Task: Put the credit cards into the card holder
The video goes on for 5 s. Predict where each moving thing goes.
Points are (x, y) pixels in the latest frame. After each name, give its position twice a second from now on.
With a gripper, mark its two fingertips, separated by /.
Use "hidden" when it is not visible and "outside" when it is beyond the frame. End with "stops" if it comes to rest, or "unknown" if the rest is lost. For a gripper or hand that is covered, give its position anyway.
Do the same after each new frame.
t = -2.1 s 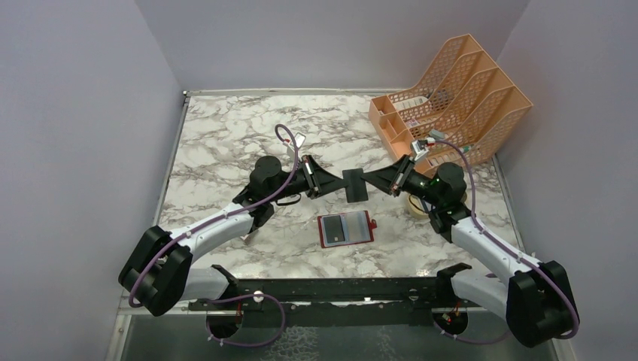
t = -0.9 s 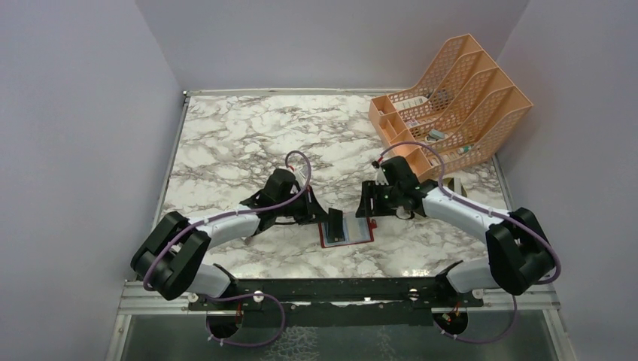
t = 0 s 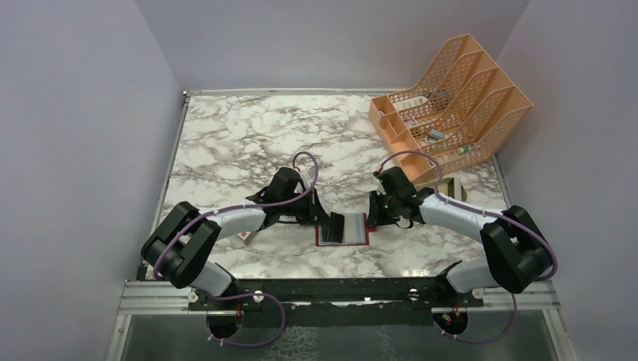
black credit card: (336, 227) (336, 229) (337, 230) (337, 230) (338, 230) (338, 229) (338, 228) (340, 226) (342, 228) (345, 232) (348, 234)
robot's left gripper: (332, 222)/(332, 222) (332, 225)/(332, 225) (332, 225)/(332, 225) (333, 224)/(333, 224) (333, 224)/(333, 224) (333, 224)/(333, 224) (333, 223)/(333, 223) (337, 220)/(337, 220) (337, 225)/(337, 225) (341, 227)/(341, 227) (339, 230)/(346, 227)

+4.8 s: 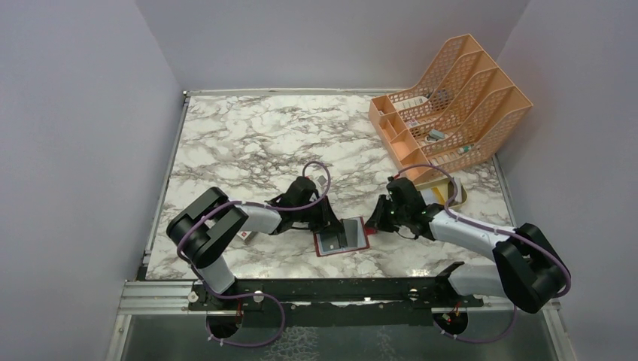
robot's left gripper: (342, 229)/(344, 228) (338, 230)/(346, 227) (341, 239)/(349, 237) (346, 241)/(354, 238) (326, 225)/(343, 225) (303, 226)/(323, 223) (317, 231)/(333, 226) (330, 228)/(343, 222) (341, 225)/(353, 221) (341, 229)/(352, 225) (346, 226)/(349, 225)

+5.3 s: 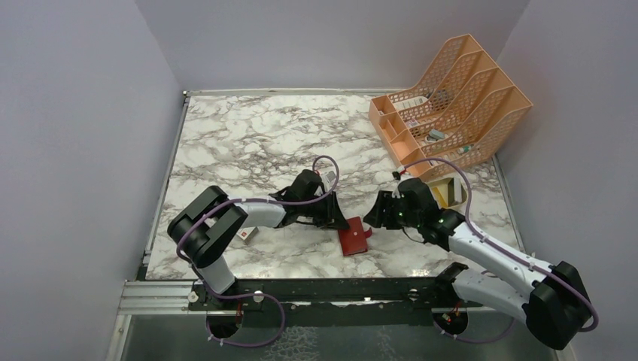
robot's right gripper: (365, 219)/(376, 219) (357, 228)/(371, 230) (351, 230)/(362, 232) (359, 225)/(366, 226) (363, 228)/(367, 228) (361, 232)/(364, 232) (362, 233)/(366, 234) (362, 234)/(365, 234) (360, 232)/(362, 233) (359, 232)/(362, 233) (364, 226)/(367, 226)

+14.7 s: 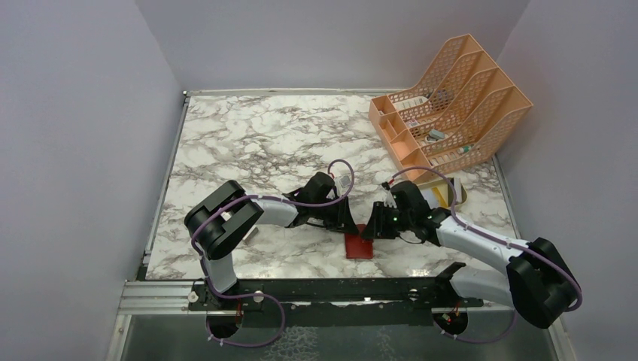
robot's left gripper: (355, 232)/(358, 232) (355, 232)/(358, 232) (356, 232)/(358, 232) (356, 232)/(358, 232) (356, 232)/(358, 232) (356, 232)/(358, 232) (357, 233)/(359, 233) (358, 232)/(360, 232) (360, 231)/(362, 231) (350, 232)/(356, 232) (338, 242)/(344, 242)

